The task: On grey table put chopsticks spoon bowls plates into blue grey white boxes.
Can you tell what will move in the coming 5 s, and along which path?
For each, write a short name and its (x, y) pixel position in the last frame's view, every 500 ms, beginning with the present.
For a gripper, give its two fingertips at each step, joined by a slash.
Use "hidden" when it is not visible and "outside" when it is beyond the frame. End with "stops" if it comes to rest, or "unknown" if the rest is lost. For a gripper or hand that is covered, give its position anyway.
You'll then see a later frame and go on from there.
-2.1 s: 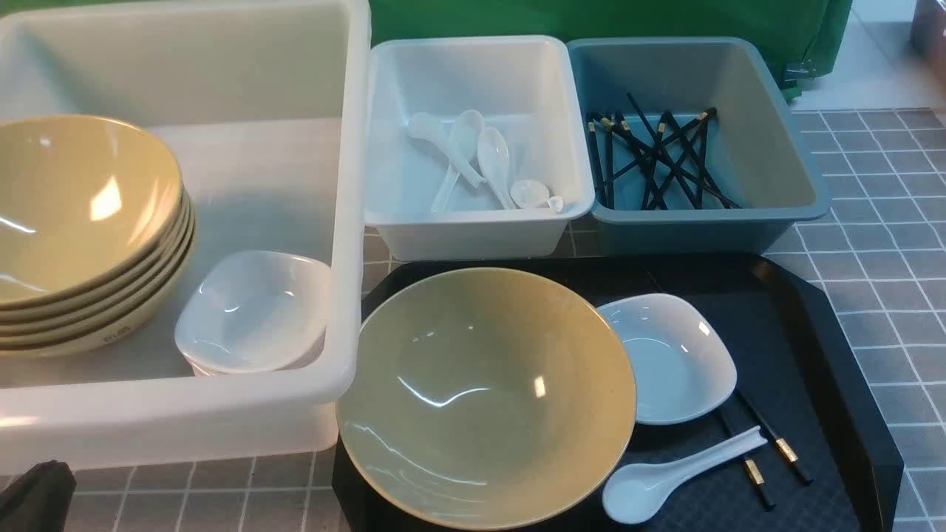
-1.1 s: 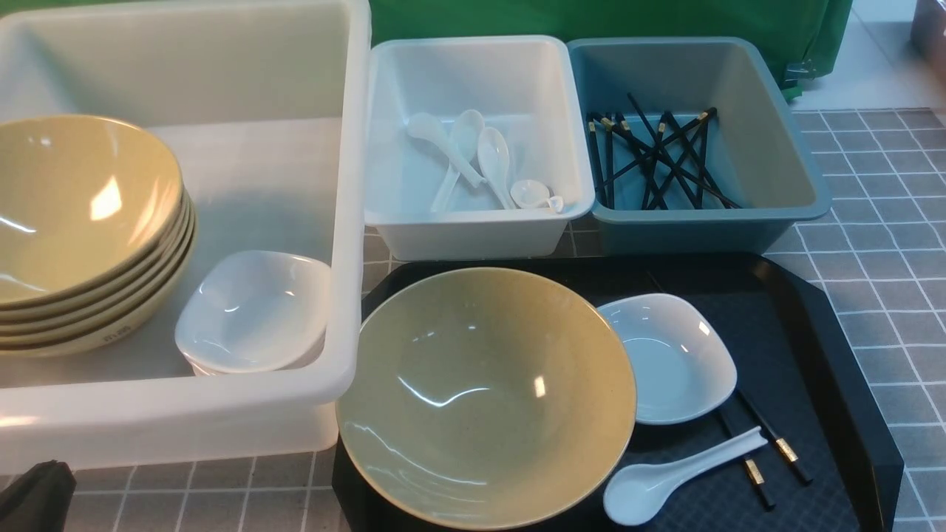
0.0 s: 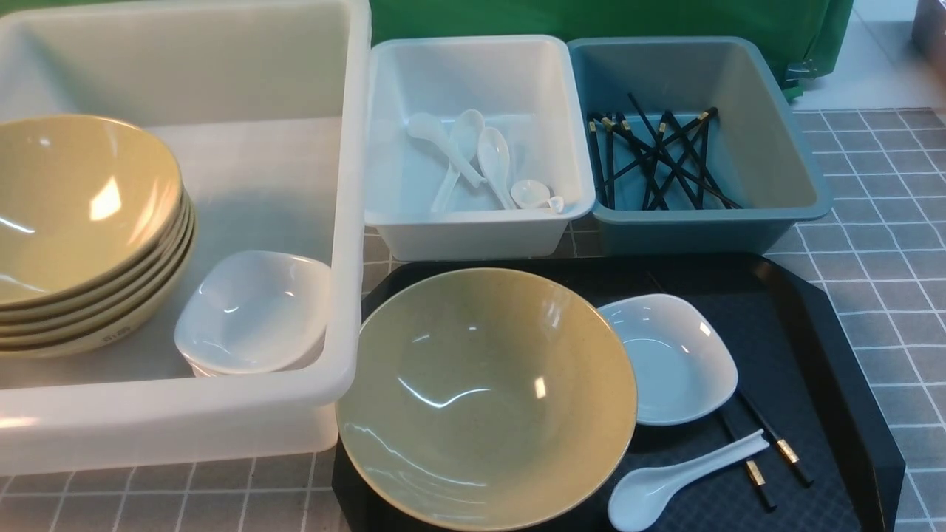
large beige bowl: (486, 398) (486, 398) (486, 398) (486, 398) (553, 408) (553, 408) (563, 405) (600, 378) (420, 217) (135, 87) (49, 173)
small white square dish: (659, 359) (659, 359) (659, 359) (659, 359) (684, 349) (684, 349) (690, 346) (711, 335) stops
black chopstick with gold band: (712, 395) (712, 395) (712, 395) (712, 395) (733, 389) (733, 389) (740, 389) (766, 390) stops
black chopstick with gold band: (729, 378) (729, 378) (729, 378) (729, 378) (745, 384) (745, 384) (751, 385) (776, 389) stops
robot's left gripper: outside outside (383, 173)/(383, 173) (555, 356)/(555, 356) (674, 422)/(674, 422) (490, 262)/(526, 289) (472, 307)/(510, 339) (515, 288)/(517, 289) (440, 96)/(441, 97) outside outside
robot's right gripper: outside outside (903, 453)/(908, 450) (856, 461)/(860, 459) (855, 456)/(859, 453) (855, 456)/(859, 453) (854, 454)/(859, 451) stops

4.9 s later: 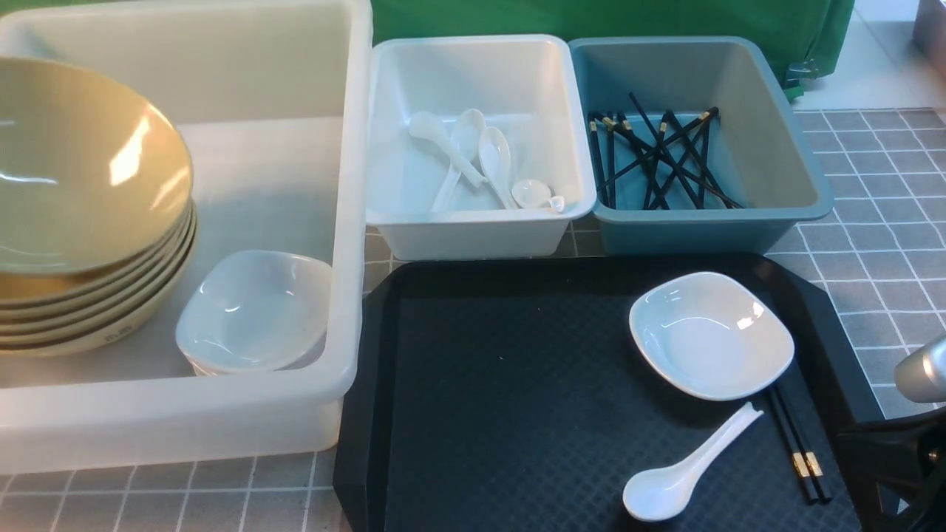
large beige bowl: (50, 167) (46, 198) stops
small white square dish: (711, 335) (711, 335) (711, 335) (711, 335) (711, 335) (702, 337) (635, 221) (505, 207) (334, 261) (250, 308) (252, 307)
robot's left gripper: outside outside outside (202, 162)/(202, 162) (169, 499)/(170, 500) (153, 464)/(153, 464) (37, 382)/(38, 382) outside stops
robot's right gripper: (849, 451)/(858, 445) (848, 451)/(858, 445) (844, 448)/(855, 441) (774, 382)/(814, 363) (749, 325)/(789, 312) (735, 335)/(760, 327) (745, 251)/(752, 248) (363, 135)/(369, 129) (290, 243)/(304, 223) (418, 91)/(456, 53) (662, 485)/(693, 450)

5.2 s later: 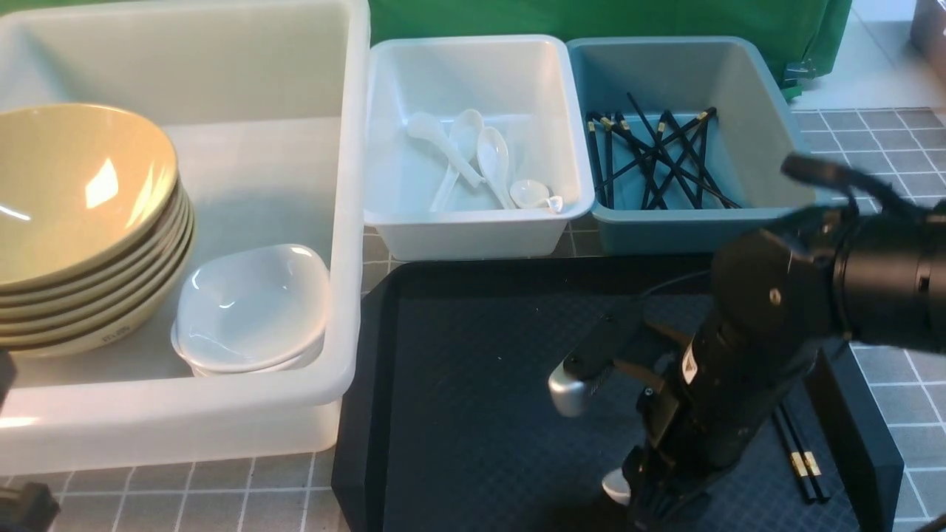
white soup spoon: (678, 463) (657, 419) (541, 251) (444, 158) (445, 192) stops
black chopstick with gold band: (766, 390) (766, 390) (766, 390) (766, 390) (766, 390) (766, 390) (751, 391) (706, 391) (675, 250) (658, 76) (636, 126)
black chopstick with gold band: (776, 389) (776, 389) (776, 389) (776, 389) (776, 389) (776, 389) (758, 389) (713, 388) (682, 248) (665, 76) (642, 126)
robot's right gripper: (646, 516)/(672, 476) (626, 471)/(631, 462) (448, 76)/(458, 68) (394, 94)/(435, 59) (702, 256)/(745, 233) (741, 368)/(787, 352) (740, 389)/(765, 382) (700, 429)/(713, 423) (675, 310)/(688, 301) (659, 31)/(675, 28) (715, 7)/(727, 1)

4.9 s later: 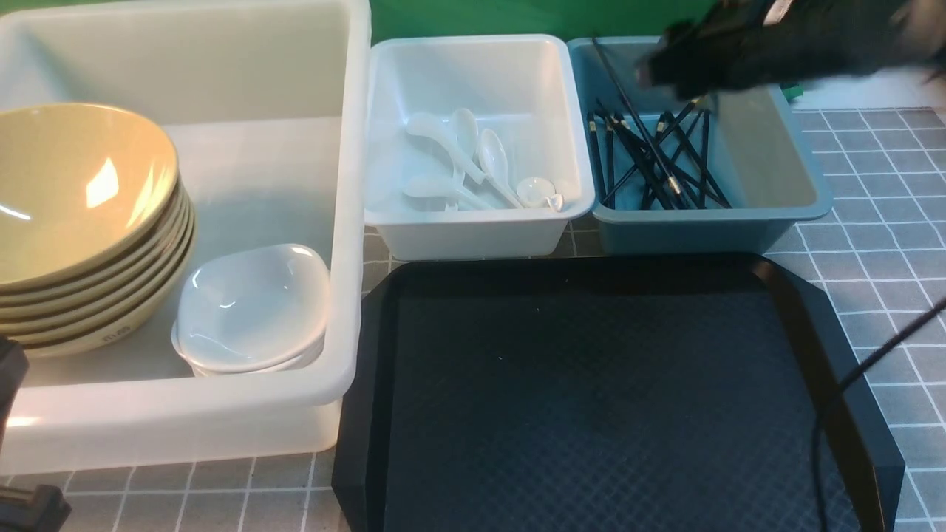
robot's left gripper: (8, 351)/(8, 351) (7, 352)/(8, 352) (7, 352)/(8, 352) (7, 353)/(7, 353) (7, 353)/(7, 353) (7, 353)/(7, 353) (18, 390)/(19, 391) (10, 427)/(11, 427) (66, 477)/(66, 477) stops
robot's right gripper: (654, 62)/(685, 53) outside outside outside outside stops

